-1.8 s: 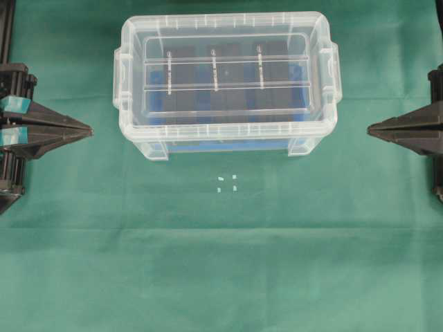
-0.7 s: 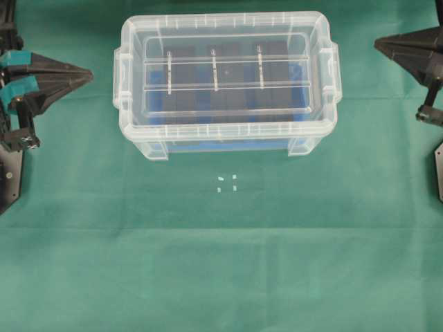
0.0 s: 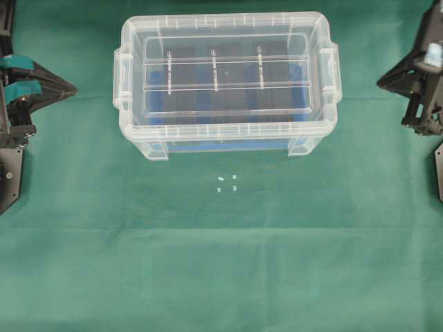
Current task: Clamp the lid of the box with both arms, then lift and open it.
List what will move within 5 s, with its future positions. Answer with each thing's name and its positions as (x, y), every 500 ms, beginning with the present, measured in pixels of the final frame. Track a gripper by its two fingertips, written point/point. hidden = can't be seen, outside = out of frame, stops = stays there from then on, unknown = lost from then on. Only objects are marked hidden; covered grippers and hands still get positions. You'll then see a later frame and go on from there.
clear plastic lid: (226, 73) (226, 73) (226, 73) (226, 73) (226, 73) (226, 73) (226, 73) (226, 73) (226, 73) (225, 69) (226, 63)
robot's left gripper: (72, 90)/(72, 91) (66, 99)/(66, 100) (64, 104)/(64, 104) (62, 105)/(62, 106) (86, 104)/(86, 104) (105, 101)/(105, 102) (120, 97)/(120, 98) (120, 97)/(120, 98) (118, 97)/(118, 98) (117, 92)/(118, 93) (116, 91)/(116, 91)
robot's right gripper: (384, 82)/(385, 80) (393, 89)/(394, 87) (392, 85)/(393, 83) (390, 85)/(390, 83) (375, 81)/(375, 79) (354, 75)/(354, 73) (335, 74)/(336, 72) (333, 74)/(334, 72) (331, 71)/(331, 69) (331, 68)/(332, 66) (332, 60)/(332, 57)

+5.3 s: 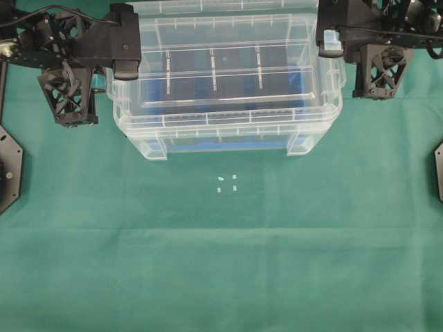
clear plastic lid: (226, 59) (227, 54) (228, 50) (229, 86) (230, 123) (230, 160) (230, 192) (229, 211) (228, 217) (229, 225) (229, 234)
robot's left gripper: (114, 86)/(114, 87) (112, 77)/(112, 78) (112, 78)/(112, 78) (110, 102)/(110, 103) (110, 147)/(110, 148) (109, 182)/(109, 183) (107, 209)/(107, 210) (105, 229)/(105, 230) (107, 233)/(107, 234) (113, 244)/(113, 245) (123, 247)/(123, 247)
robot's right gripper: (333, 53)/(334, 51) (338, 51)/(339, 49) (341, 50)/(342, 47) (341, 79)/(341, 76) (344, 112)/(344, 110) (347, 151)/(347, 148) (347, 182)/(348, 180) (346, 203)/(346, 200) (343, 207)/(343, 204) (338, 215)/(338, 213) (329, 227)/(329, 224)

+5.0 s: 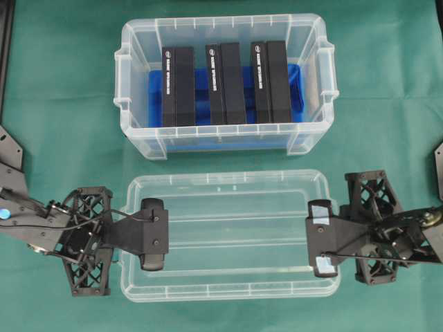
robot's left gripper: (123, 247)/(123, 247) (127, 248)/(127, 248) (130, 248)/(130, 249) (127, 246)/(127, 247) (99, 239)/(99, 239) (95, 241)/(95, 242) (106, 266)/(106, 266) (116, 284)/(116, 285) (139, 286)/(139, 287) (150, 212)/(150, 213) (147, 134)/(147, 135)
robot's right gripper: (329, 227)/(329, 225) (319, 231)/(319, 229) (316, 233)/(316, 231) (322, 232)/(322, 230) (350, 229)/(350, 227) (352, 228)/(352, 226) (349, 242)/(349, 240) (349, 258)/(348, 255) (325, 264)/(325, 261) (313, 202)/(313, 199) (345, 90)/(346, 87)

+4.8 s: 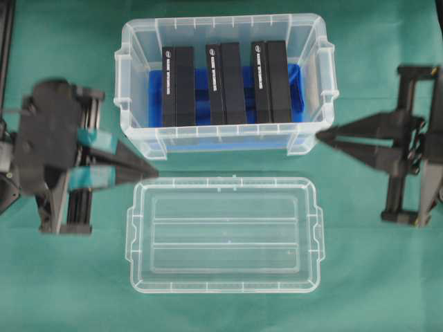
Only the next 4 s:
robot's left gripper: (151, 174)/(151, 175) (127, 94)/(127, 95) (101, 59)/(101, 60) (104, 58)/(104, 59) (109, 73)/(109, 74) (110, 79)/(110, 79) (111, 88)/(111, 89) (112, 98)/(112, 99) (112, 98)/(112, 99)
robot's right gripper: (327, 137)/(328, 133) (362, 40)/(363, 36) outside (364, 21)/(365, 18) (356, 37)/(357, 34) (354, 40)/(354, 37) (350, 51)/(351, 48) (347, 65)/(347, 63) (347, 65)/(347, 63)

